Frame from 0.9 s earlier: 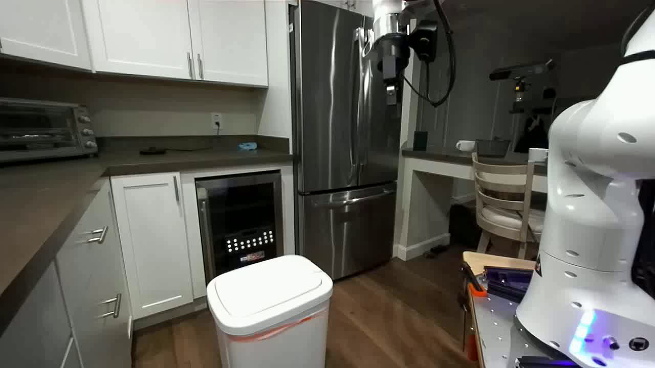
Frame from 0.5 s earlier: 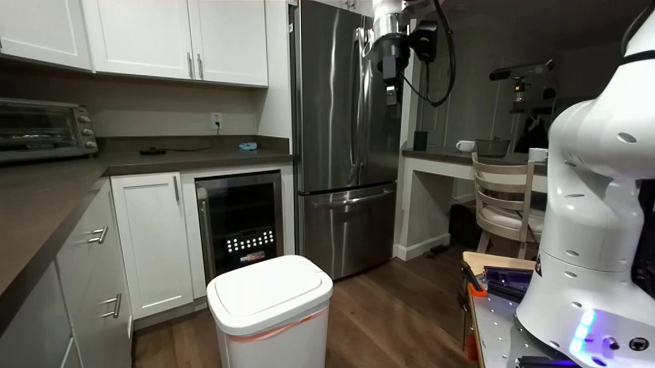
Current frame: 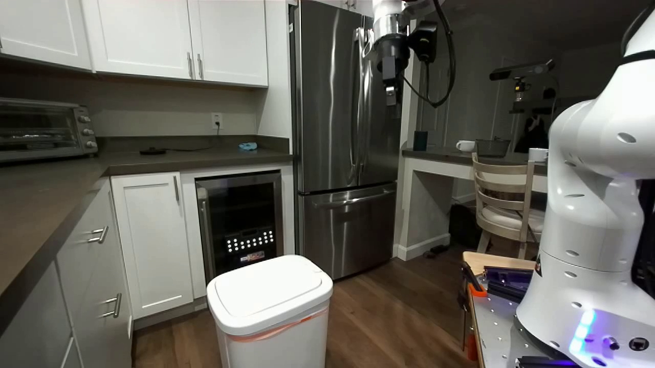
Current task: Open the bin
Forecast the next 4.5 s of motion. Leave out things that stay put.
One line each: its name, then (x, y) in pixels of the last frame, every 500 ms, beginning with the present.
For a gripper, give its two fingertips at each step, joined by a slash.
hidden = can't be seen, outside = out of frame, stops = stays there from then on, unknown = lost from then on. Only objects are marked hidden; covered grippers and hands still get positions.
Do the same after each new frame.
white bin lid: (265, 285) (265, 285) (265, 285) (265, 285) (265, 285) (265, 285) (265, 285) (253, 278) (231, 265) (231, 265)
black robot gripper: (391, 105)/(395, 103) (371, 148)/(375, 152) (353, 193)/(360, 192) (338, 223)/(344, 222) (331, 247)/(333, 246) (323, 264)/(325, 263) (318, 264)/(320, 263) (316, 265)/(318, 264) (315, 258)/(317, 257) (310, 247)/(312, 246)

